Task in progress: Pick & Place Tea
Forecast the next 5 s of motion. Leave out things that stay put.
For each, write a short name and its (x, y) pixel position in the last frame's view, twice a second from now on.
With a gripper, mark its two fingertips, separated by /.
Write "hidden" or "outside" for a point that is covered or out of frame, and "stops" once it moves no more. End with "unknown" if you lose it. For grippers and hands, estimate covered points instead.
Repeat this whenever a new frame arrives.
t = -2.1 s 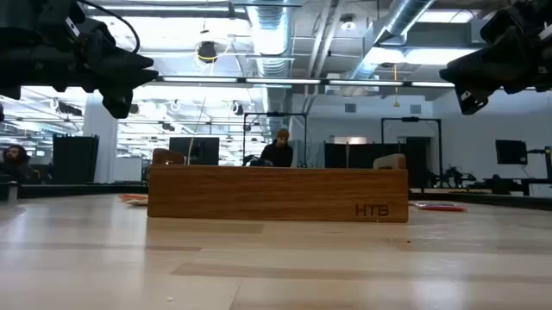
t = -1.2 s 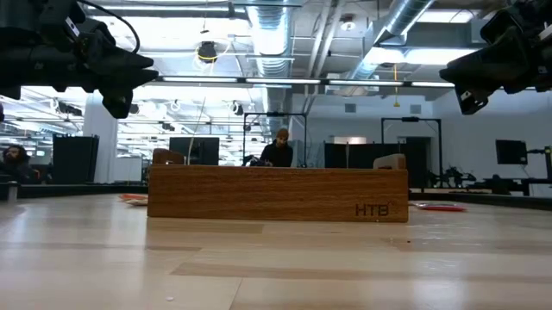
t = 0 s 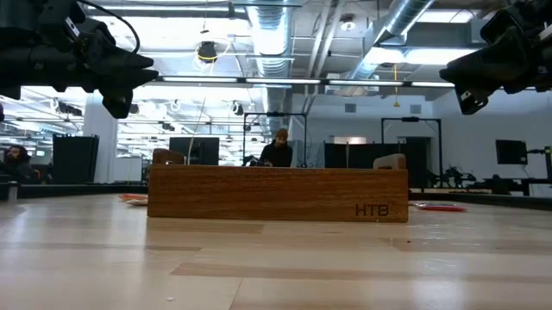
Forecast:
robot's left gripper: (158, 76)/(154, 67) (158, 78)/(155, 66) (163, 85)/(161, 74) (164, 89)/(164, 80) stops
robot's right gripper: (446, 69)/(440, 75) (443, 40)/(437, 48) (427, 33)/(425, 41) (416, 73)/(417, 76) (405, 113)/(406, 115) (405, 157)/(406, 156) (398, 178)/(401, 177) (400, 185)/(404, 184) (403, 187)/(408, 185) (411, 209)/(415, 205) (412, 209)/(414, 208)

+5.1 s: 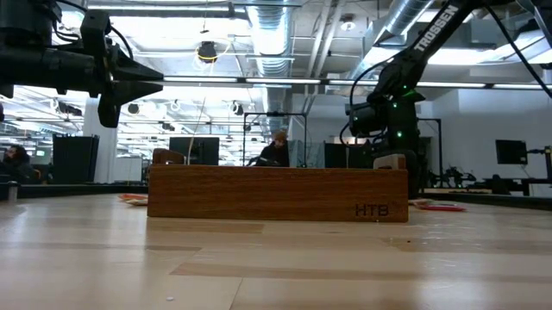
beige and black tea packet: (412, 202) (415, 196) (392, 126) (368, 101) (355, 117) (344, 134) (342, 146) (346, 156) (345, 160) (345, 163) (344, 166)
robot's left gripper: (164, 90)/(164, 81) (163, 96)/(164, 87) (163, 96)/(164, 87) (163, 96)/(164, 87) (161, 107)/(162, 98) stops
robot's right gripper: (412, 209)/(414, 208) (412, 194)/(412, 194) (387, 128)/(387, 128) (370, 107)/(370, 107) (342, 103)/(342, 103) (340, 123)/(340, 123) (340, 134)/(340, 134) (344, 136)/(344, 136) (341, 137)/(341, 137) (347, 145)/(348, 145) (346, 148)/(349, 142)

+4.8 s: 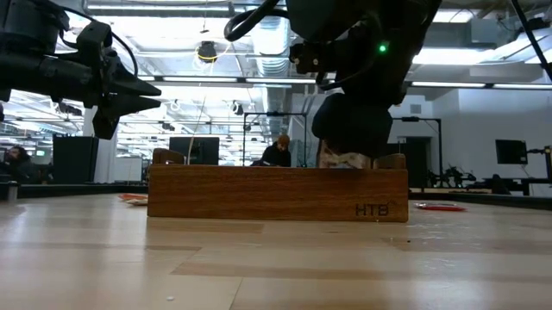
robot's left gripper: (161, 106)/(161, 97) (161, 106)/(161, 97) (161, 106)/(161, 97) (161, 106)/(161, 97) (154, 104)/(152, 95) (146, 131)/(145, 126) (163, 148)/(164, 144) stops
robot's right gripper: (347, 147)/(349, 143) (341, 143)/(344, 136) (340, 139)/(343, 132) (332, 66)/(335, 62) (348, 27)/(353, 25) (355, 32)/(358, 30) (407, 34)/(411, 34) (440, 55)/(442, 60) (448, 44)/(448, 49) (460, 6)/(456, 15) (435, 33)/(432, 41)

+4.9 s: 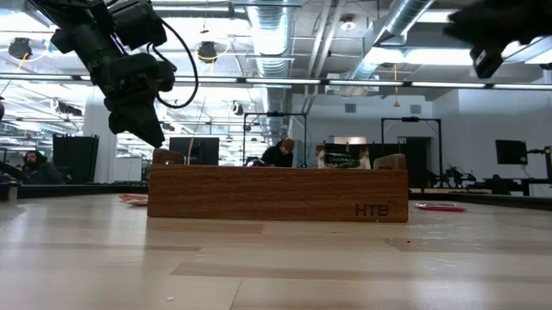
beige and black tea packet: (144, 201) (144, 201) (144, 201) (144, 201) (144, 201) (143, 199) (163, 161) (230, 69) (284, 52) (297, 50) (298, 51)
robot's left gripper: (161, 146)/(163, 142) (154, 172)/(156, 169) (152, 185)/(153, 185) (161, 189)/(162, 189) (158, 200)/(158, 200) (154, 206)/(154, 207) (146, 173)/(146, 173) (237, 61)/(237, 61) (290, 50)/(290, 50) (294, 48)/(294, 48) (295, 47)/(295, 47)
robot's right gripper: (445, 25)/(441, 33) (429, 31)/(426, 38) (429, 32)/(427, 40) (429, 32)/(427, 40) (429, 32)/(427, 40) (429, 32)/(427, 40) (429, 32)/(427, 40) (399, 30)/(398, 39) (339, 17)/(341, 38) (305, 30)/(308, 50) (299, 39)/(302, 55)

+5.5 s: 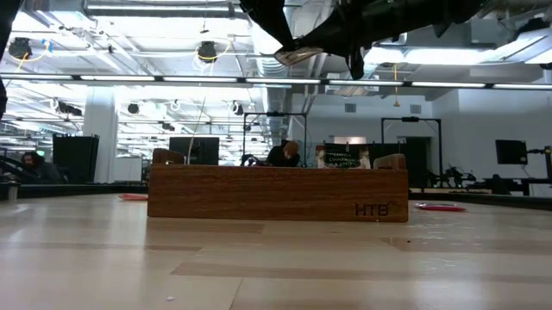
beige and black tea packet: (298, 54) (303, 65) (323, 75) (356, 70) (346, 76) (336, 83) (331, 86) (342, 99) (347, 121) (340, 135) (341, 136)
robot's left gripper: (293, 49)/(293, 49) (285, 54)/(285, 54) (204, 83)/(203, 84) (190, 93)/(190, 90) (170, 70)/(170, 63) (149, 68)/(149, 60) (144, 75)/(143, 68) (142, 78)/(142, 72) stops
robot's right gripper: (300, 46)/(300, 47) (305, 54)/(305, 54) (325, 58)/(325, 58) (357, 52)/(357, 52) (341, 71)/(341, 71) (339, 65)/(339, 65) (340, 69)/(340, 69) (349, 77)/(349, 77) (348, 105)/(348, 105) (344, 115)/(344, 115) (347, 106)/(347, 106)

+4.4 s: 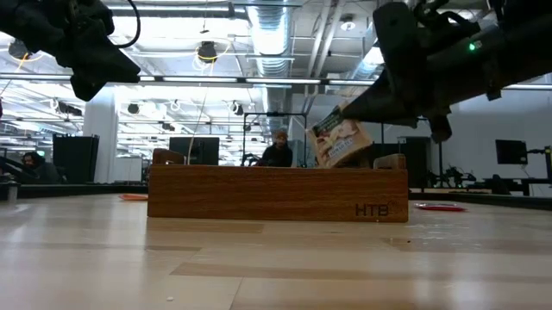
beige and black tea packet: (343, 171) (343, 171) (343, 172) (343, 173) hidden hidden hidden (343, 182) stops
beige and black tea packet: (340, 135) (340, 136) (341, 137) (342, 138) (340, 150) (342, 158) (347, 164) (343, 187) stops
robot's right gripper: (344, 115)/(344, 115) (346, 106)/(346, 106) (343, 115)/(343, 115) (348, 116)/(348, 116) (343, 130)/(343, 130) (345, 137)/(346, 138) (340, 127)/(350, 140) (349, 102)/(357, 113) (354, 104)/(358, 107) (357, 114)/(360, 117) (321, 93)/(324, 95)

